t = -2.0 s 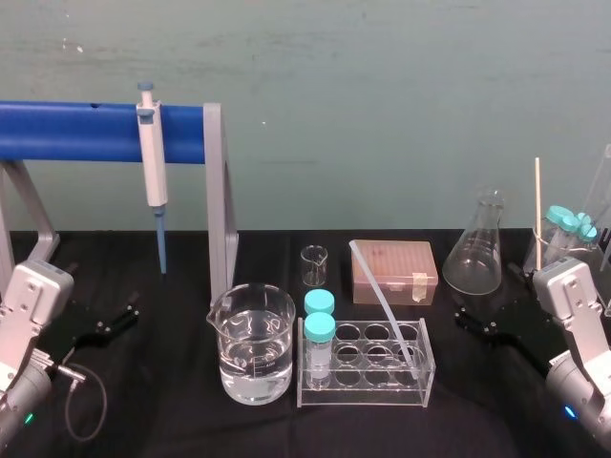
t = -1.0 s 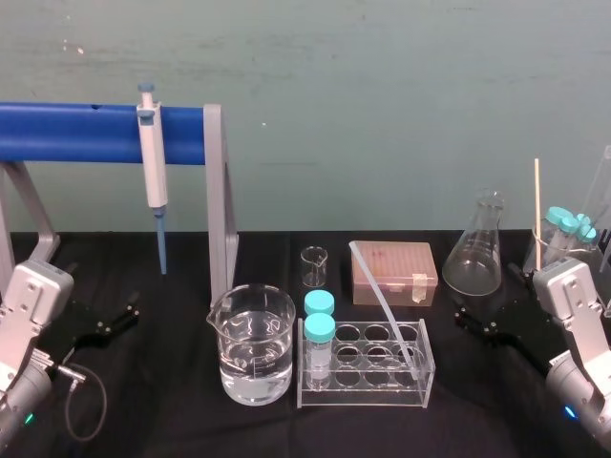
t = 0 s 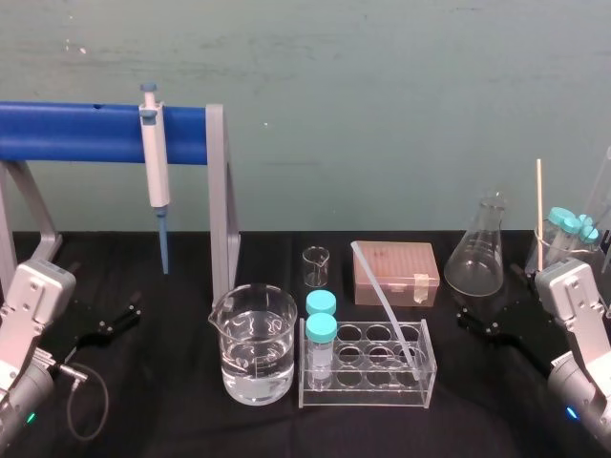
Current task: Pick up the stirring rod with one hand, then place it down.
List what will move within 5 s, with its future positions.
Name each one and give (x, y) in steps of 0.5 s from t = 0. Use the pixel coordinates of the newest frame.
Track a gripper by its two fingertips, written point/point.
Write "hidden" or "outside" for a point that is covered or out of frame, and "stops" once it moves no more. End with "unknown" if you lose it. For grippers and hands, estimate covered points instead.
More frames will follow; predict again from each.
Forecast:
robot's right gripper: (458, 295)/(510, 268) (458, 294)/(510, 266) (422, 290)/(472, 253) (379, 289)/(424, 246) (369, 279)/(411, 237) (365, 267)/(402, 231) (359, 271)/(391, 239) (356, 280)/(386, 251) (355, 283)/(384, 254) (356, 281)/(382, 255) (362, 275)/(376, 261)

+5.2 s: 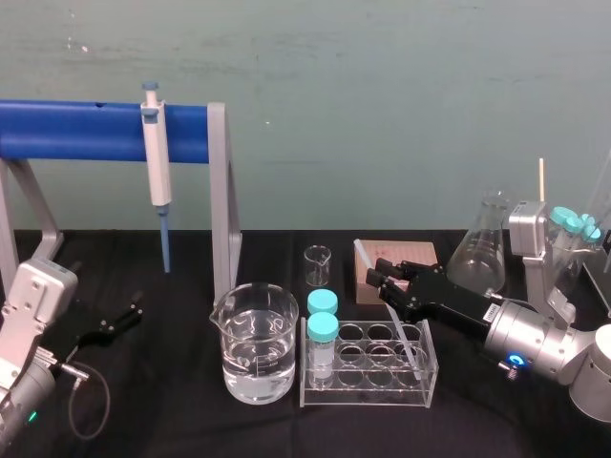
translucent white stirring rod: (390, 310) (390, 309) (390, 304) (391, 281) (405, 255) (421, 229) (428, 236) stops
robot's right gripper: (367, 272)/(375, 264) (372, 270)/(374, 268) (373, 267)/(375, 264) (376, 246)/(379, 243) (384, 215)/(388, 212) (420, 193)/(424, 191) (425, 200)/(430, 197) stops

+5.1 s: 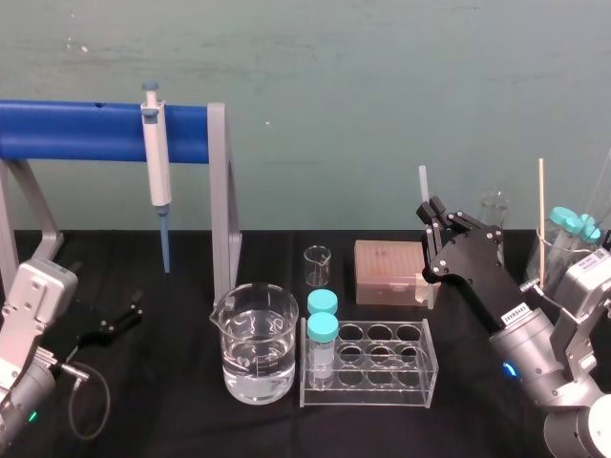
translucent white stirring rod: (428, 238) (428, 238) (428, 238) (428, 238) (420, 241) (408, 250) (405, 256) (402, 262) (401, 268) (403, 277) (403, 285)
robot's right gripper: (424, 202)/(428, 200) (424, 202)/(428, 200) (424, 202)/(428, 200) (424, 202)/(428, 200) (417, 206)/(421, 204) (397, 218)/(401, 215) (389, 225)/(393, 222) (394, 227)/(398, 224) (395, 233)/(399, 231) (398, 241)/(402, 239) (398, 251)/(401, 249)

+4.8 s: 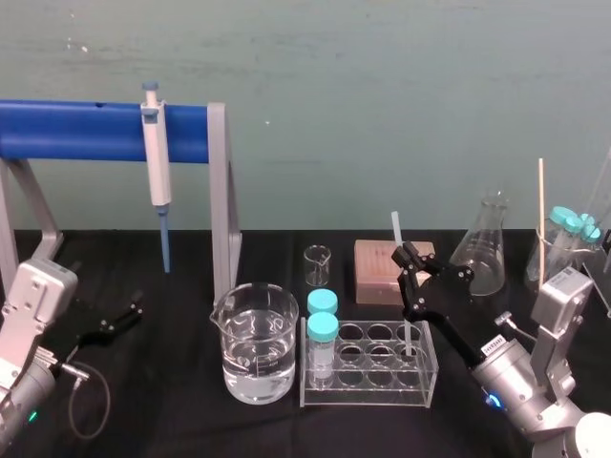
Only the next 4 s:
translucent white stirring rod: (403, 283) (404, 288) (404, 288) (399, 296) (394, 306) stops
robot's right gripper: (398, 248)/(401, 246) (398, 251)/(402, 249) (399, 251)/(402, 249) (388, 252)/(407, 242) (377, 257)/(417, 236) (374, 260)/(421, 235) (422, 221)/(473, 211) (437, 254)/(486, 254) (435, 259)/(483, 259)

